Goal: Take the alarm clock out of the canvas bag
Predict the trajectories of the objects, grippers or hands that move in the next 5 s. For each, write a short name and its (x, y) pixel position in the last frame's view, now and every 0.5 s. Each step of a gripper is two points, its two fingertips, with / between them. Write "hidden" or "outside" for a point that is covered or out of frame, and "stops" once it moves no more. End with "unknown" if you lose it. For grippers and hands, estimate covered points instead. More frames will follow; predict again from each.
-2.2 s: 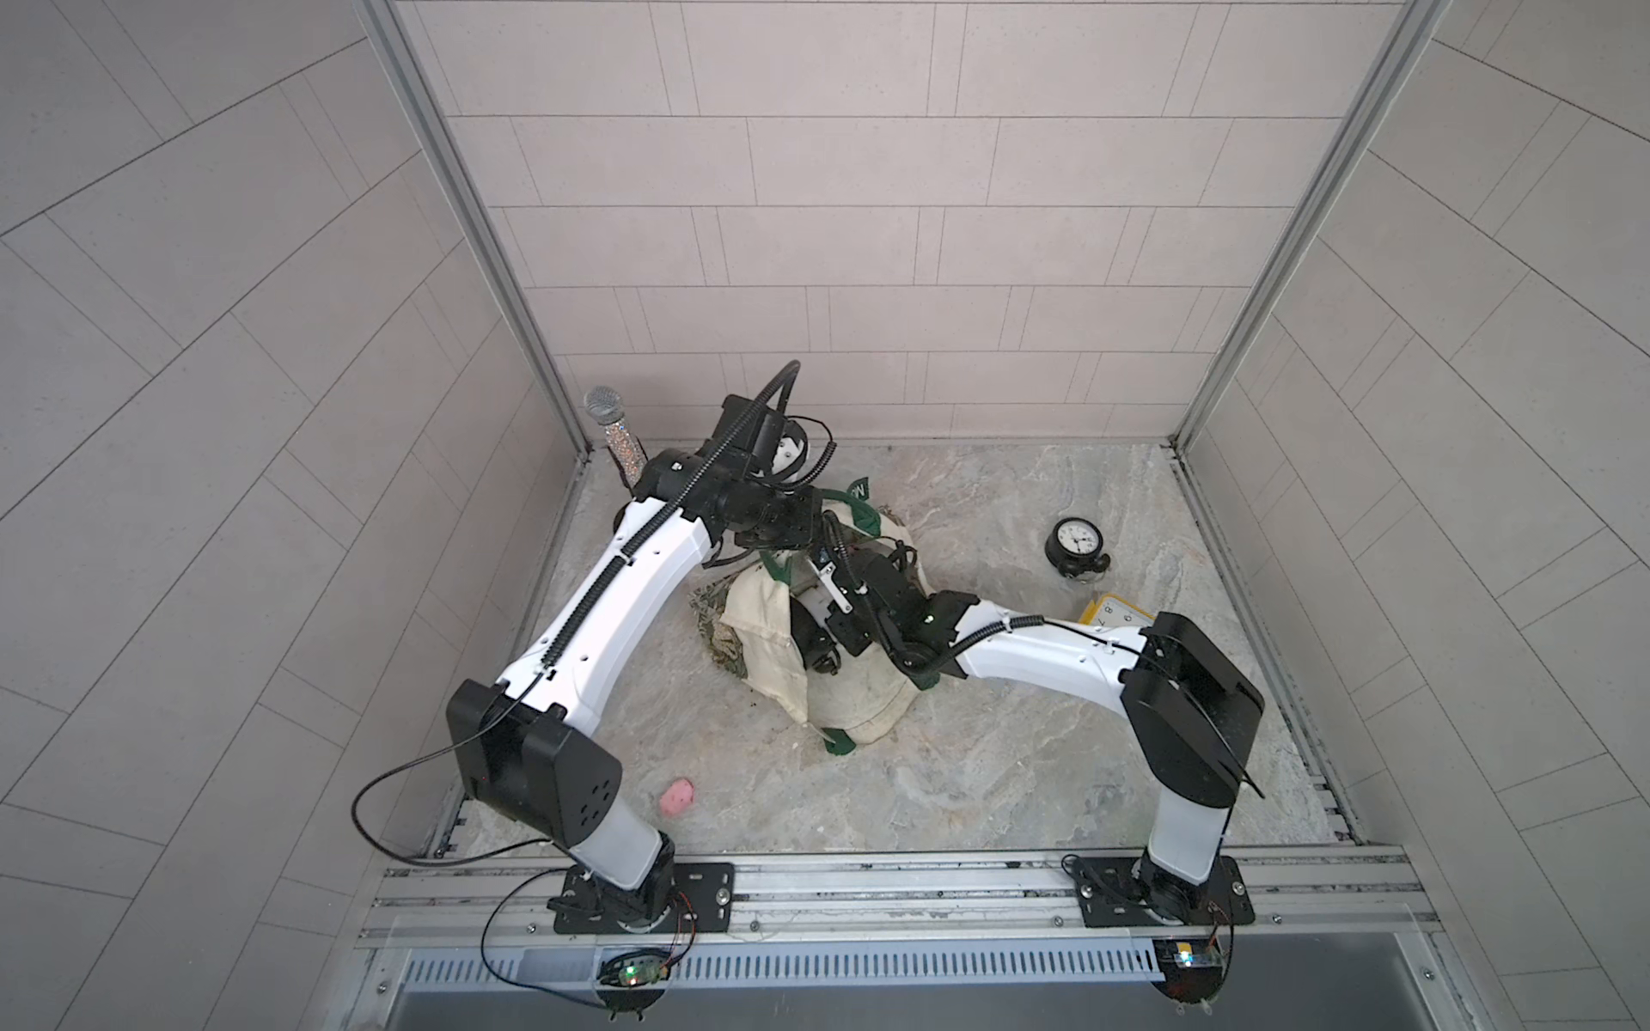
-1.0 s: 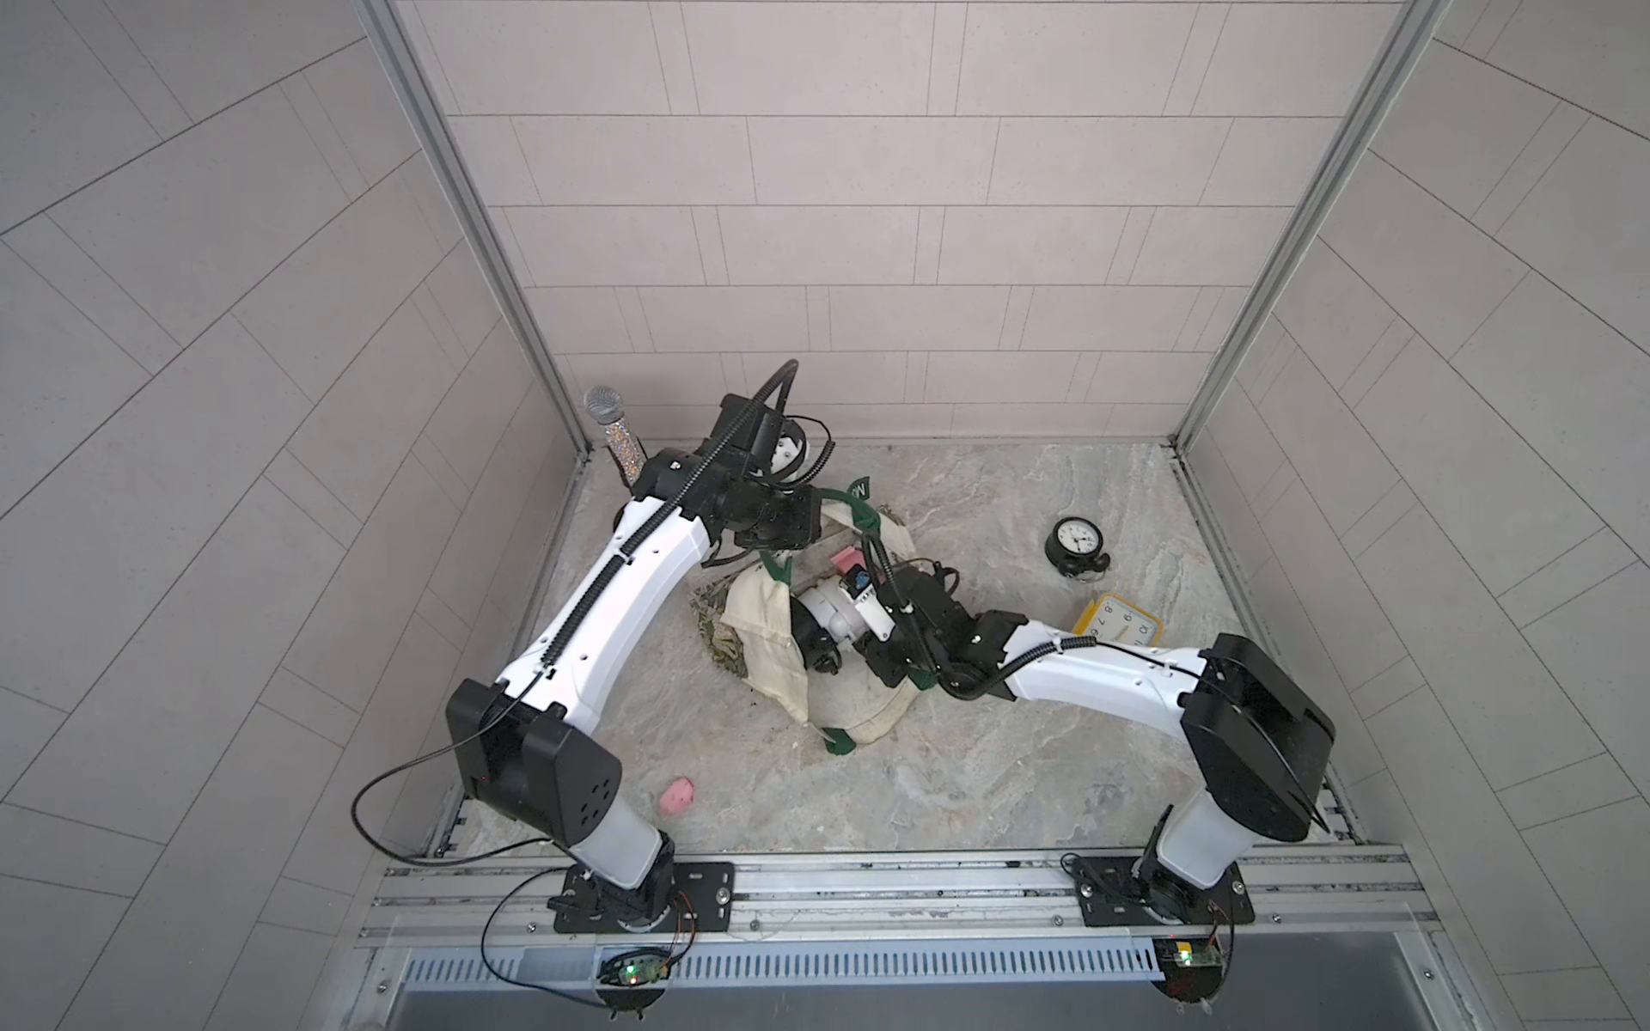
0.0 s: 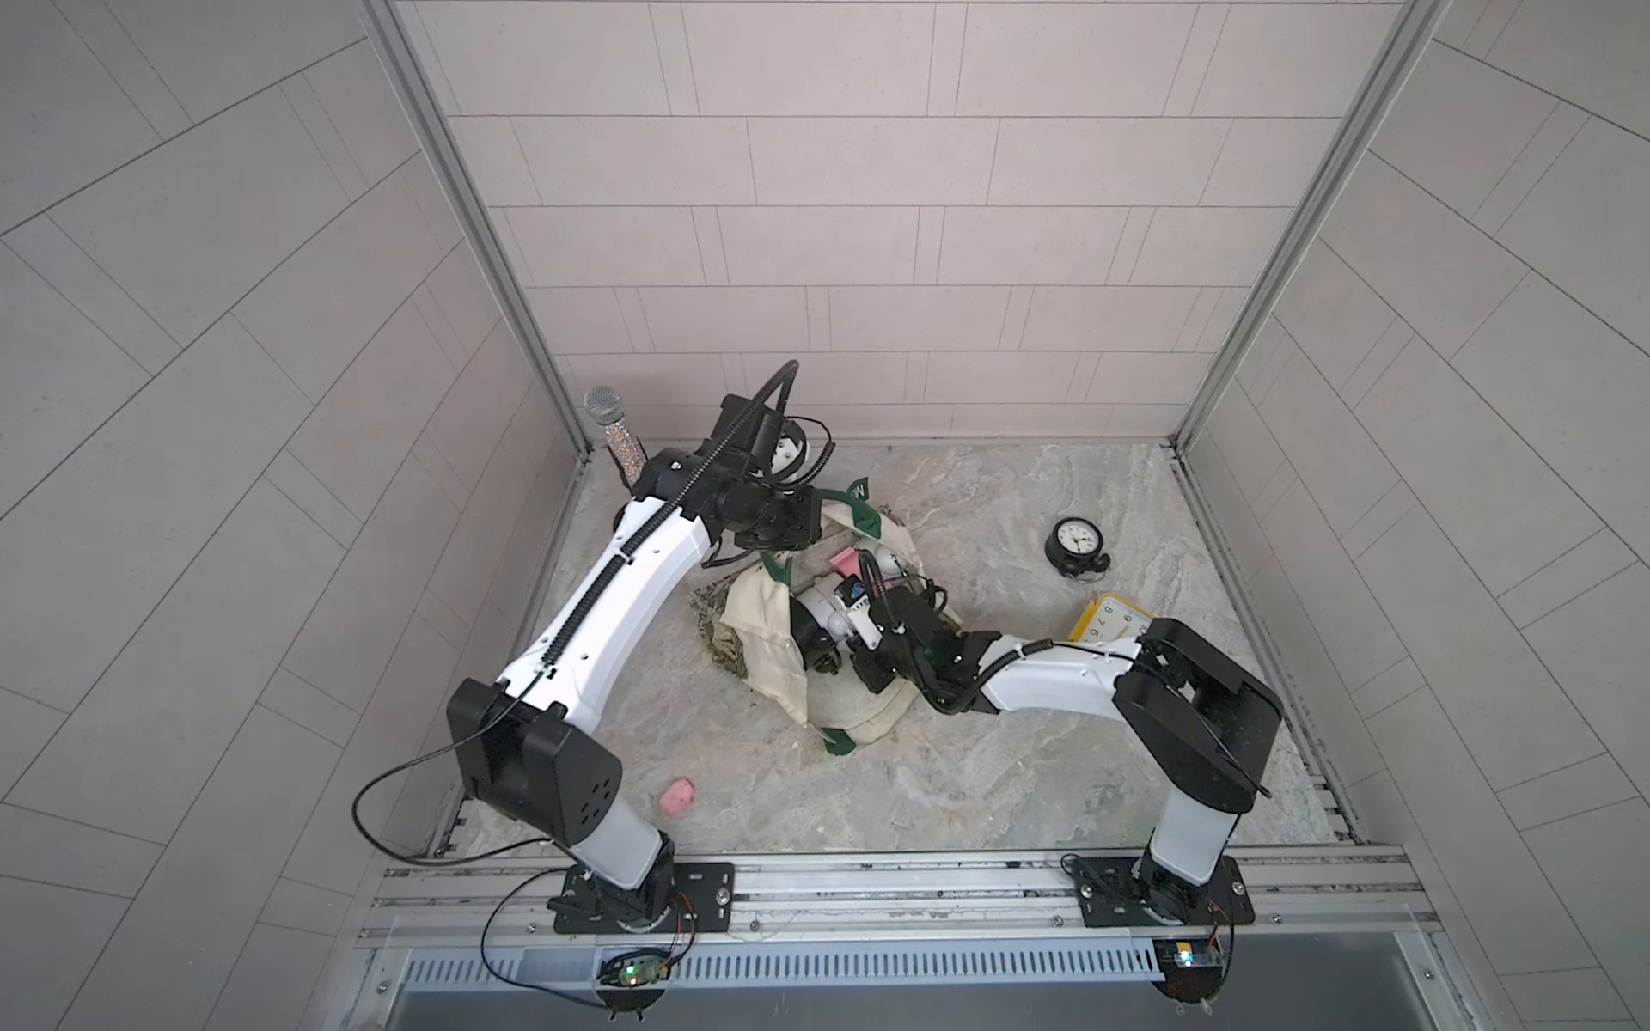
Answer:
round white alarm clock: (833, 611) (842, 620) (851, 629) (874, 623) (920, 595) (965, 567) (1023, 546) (1019, 566) (1014, 586) (1018, 580) (1024, 569)
right gripper: (838, 631)/(853, 611) (853, 639)/(866, 620) (868, 647)/(879, 629) (897, 643)/(908, 626) (949, 620)/(959, 605) (1000, 597)/(1011, 584) (1055, 577)/(1062, 564) (1043, 591)/(1053, 579) stops

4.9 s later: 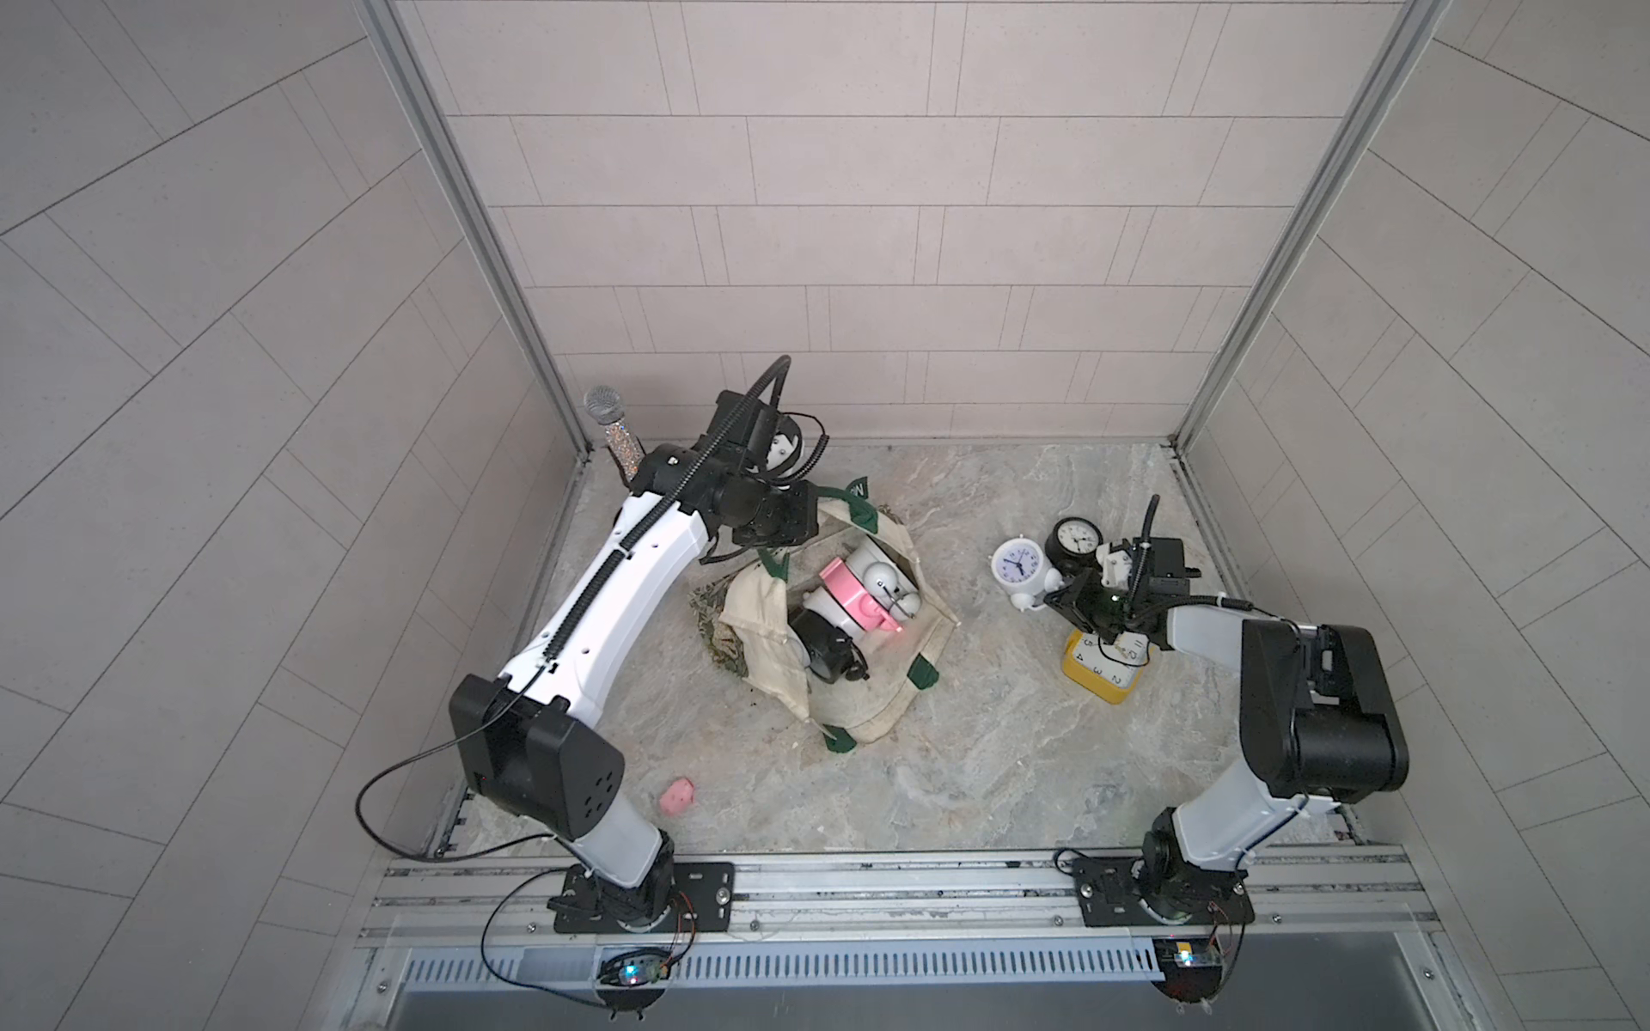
right gripper: (1041, 601)/(1055, 588) (1043, 596)/(1056, 585) (1043, 592)/(1059, 579) (1043, 589)/(1067, 570) (1058, 572)/(1082, 553) (1049, 551)/(1059, 523) (979, 552)/(985, 528) (860, 615)/(867, 592) (824, 658)/(835, 630) (849, 639)/(866, 611) (839, 644)/(863, 612)

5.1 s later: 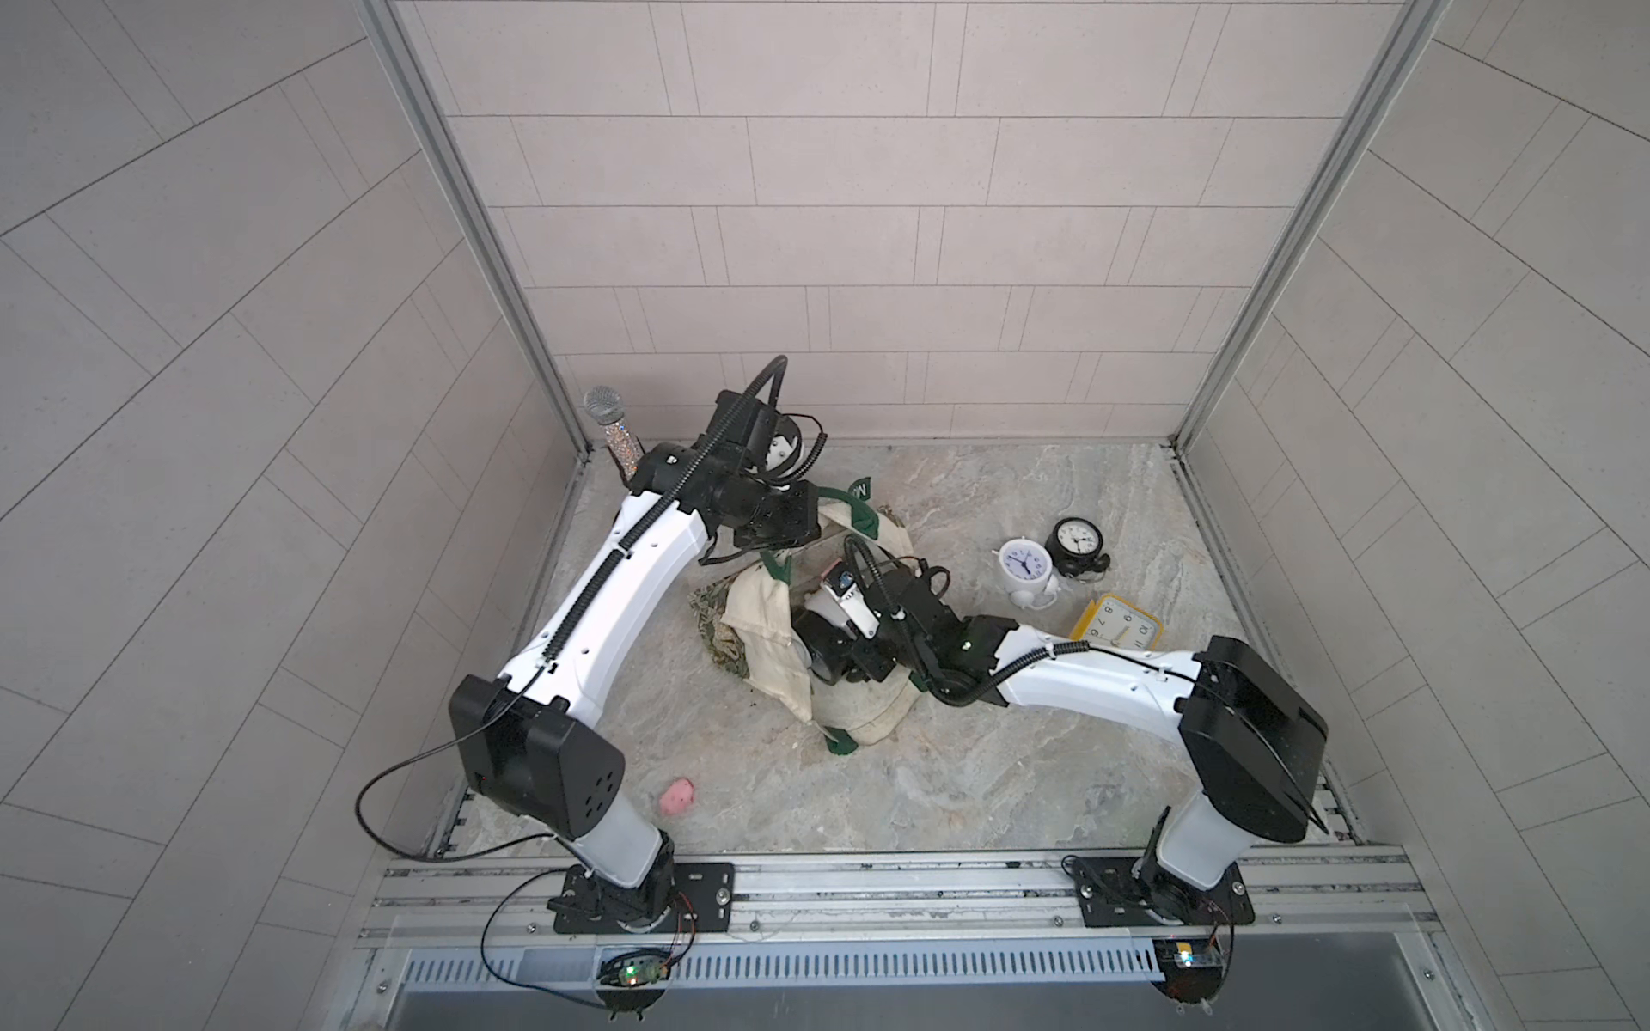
right gripper: (835, 647)/(861, 613) (830, 645)/(856, 612) (825, 643)/(850, 611) (822, 637)/(848, 606) (822, 629)/(848, 598) (822, 625)/(848, 594) stops

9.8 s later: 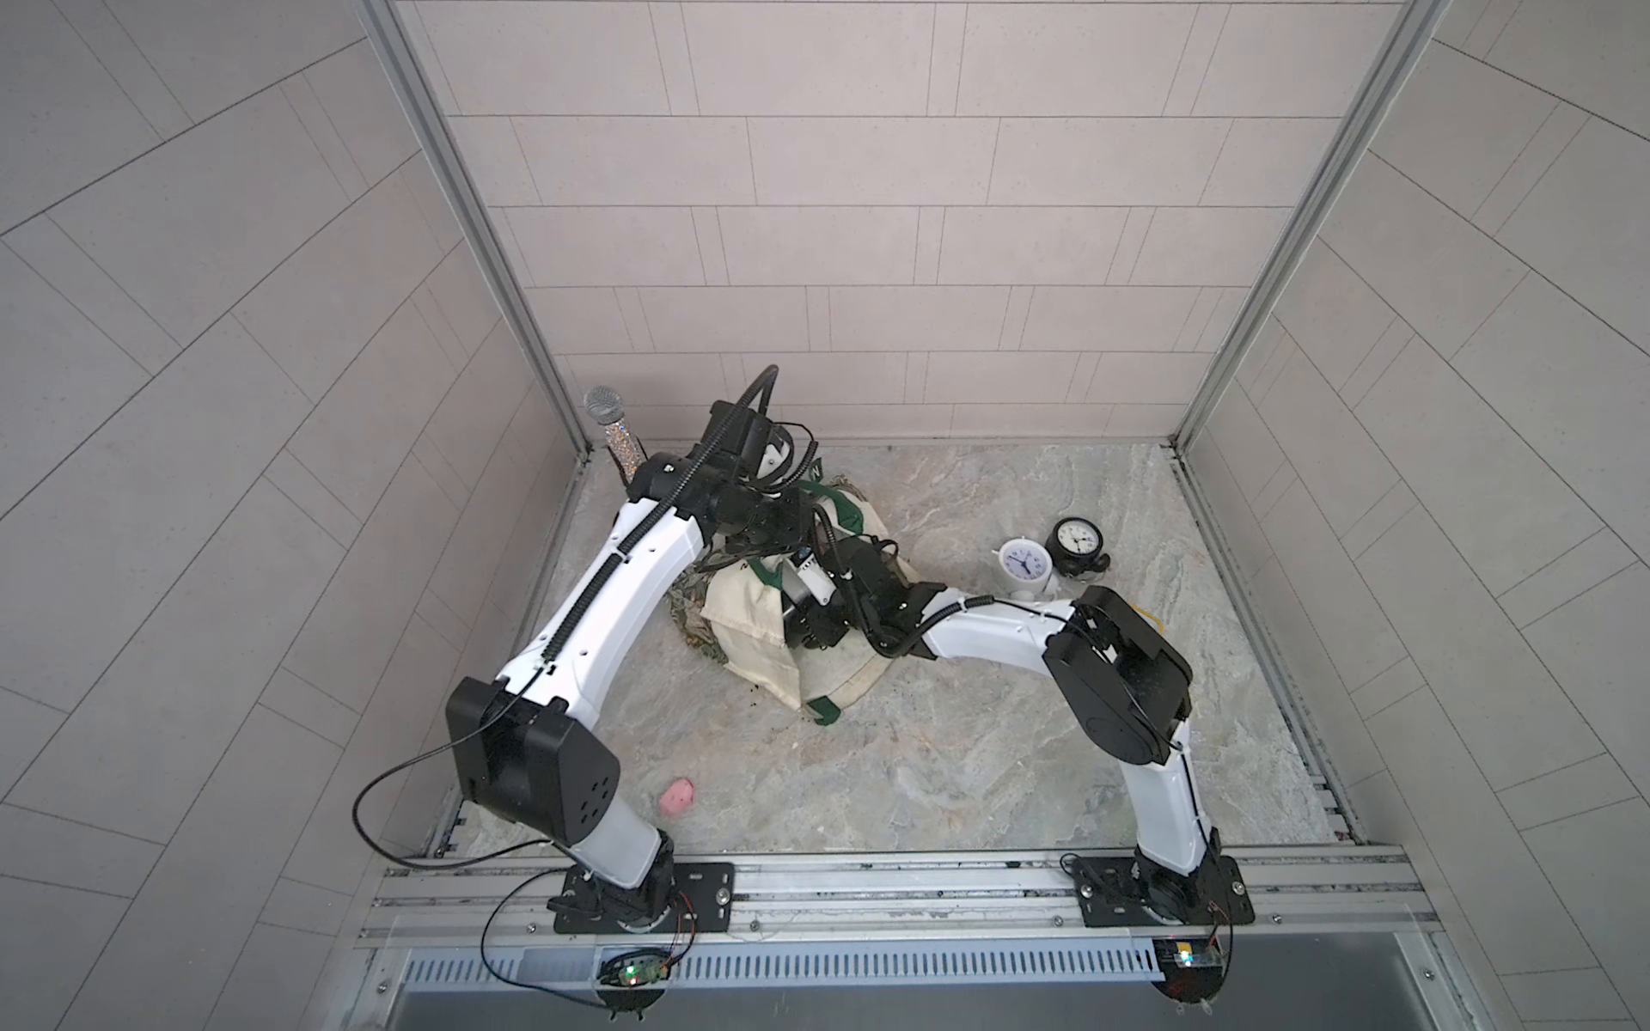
square white alarm clock: (797, 585) (817, 588) (851, 603) (889, 607) (948, 596) (1015, 580) (1013, 629) stops
right gripper: (797, 606)/(817, 580) (820, 611)/(841, 585) (856, 626)/(874, 601) (898, 626)/(916, 604) (958, 608)/(977, 589) (1026, 586)/(1039, 572) (1026, 626)/(1041, 611) (1025, 625)/(1040, 610) (1024, 624)/(1039, 609) (1022, 625)/(1040, 610) (1033, 629)/(1055, 612)

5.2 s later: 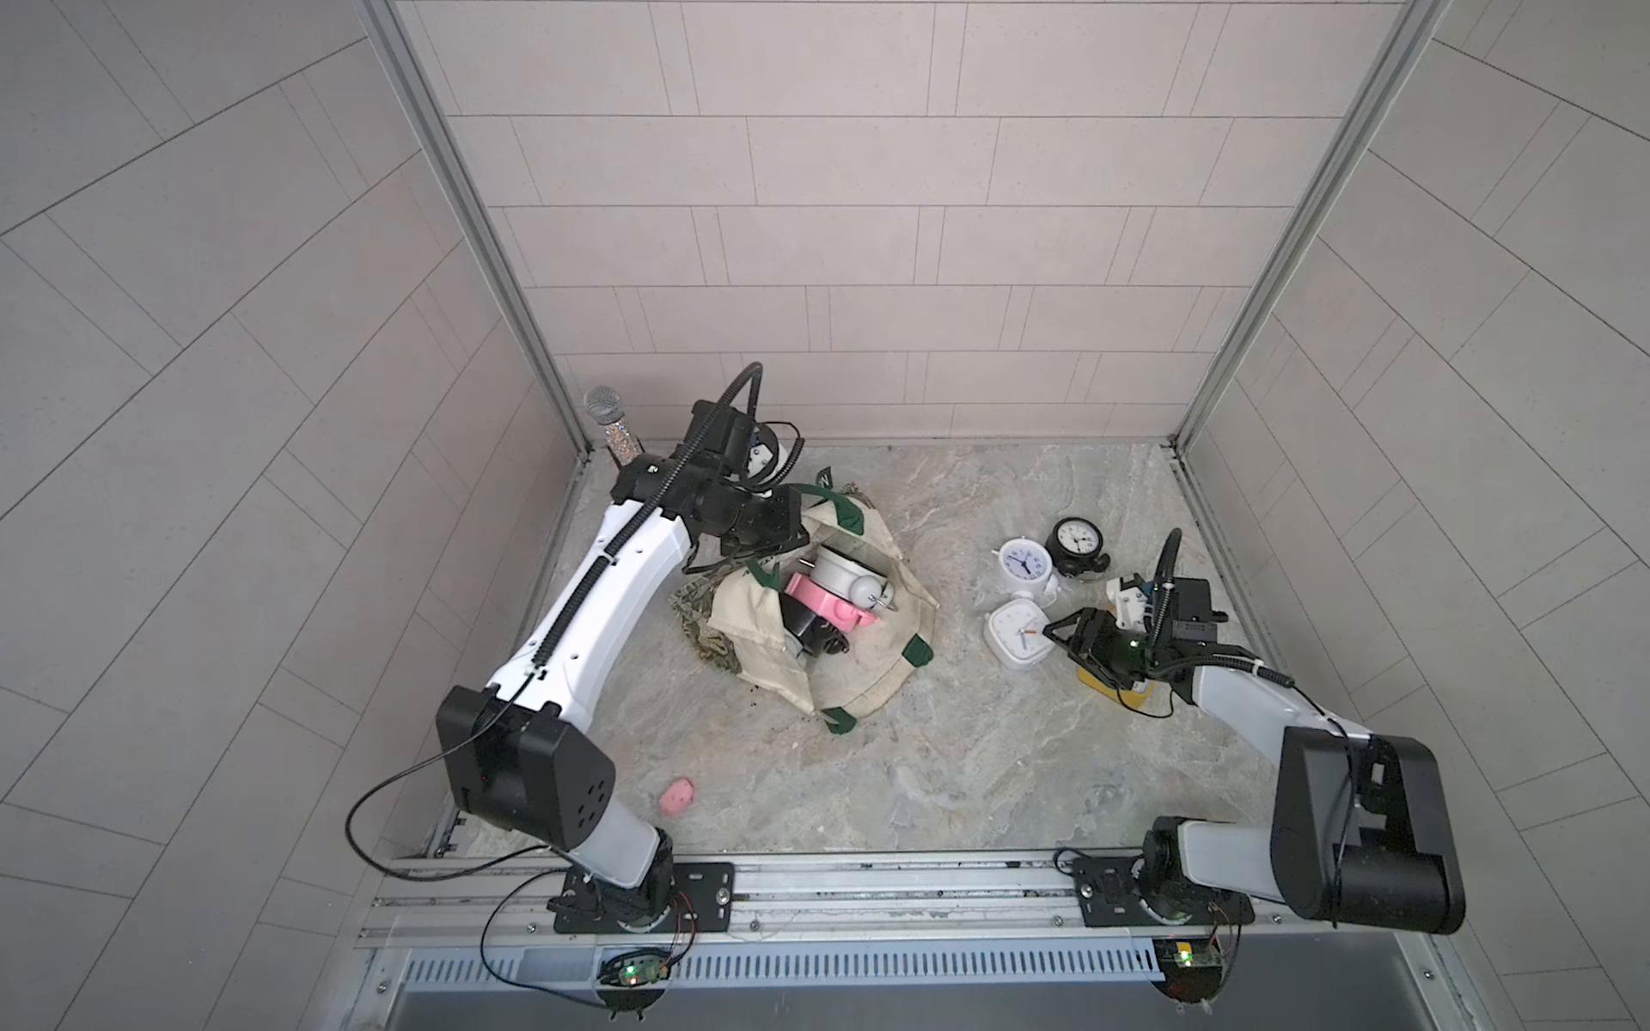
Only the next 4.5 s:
right gripper: (1041, 631)/(1065, 613) (999, 576)/(1022, 562) (884, 633)/(906, 598) (841, 668)/(857, 630) (829, 659)/(848, 622) (817, 649)/(840, 615) (811, 645)/(834, 611) (808, 640)/(829, 611) (822, 639)/(841, 613) (853, 637)/(866, 613)

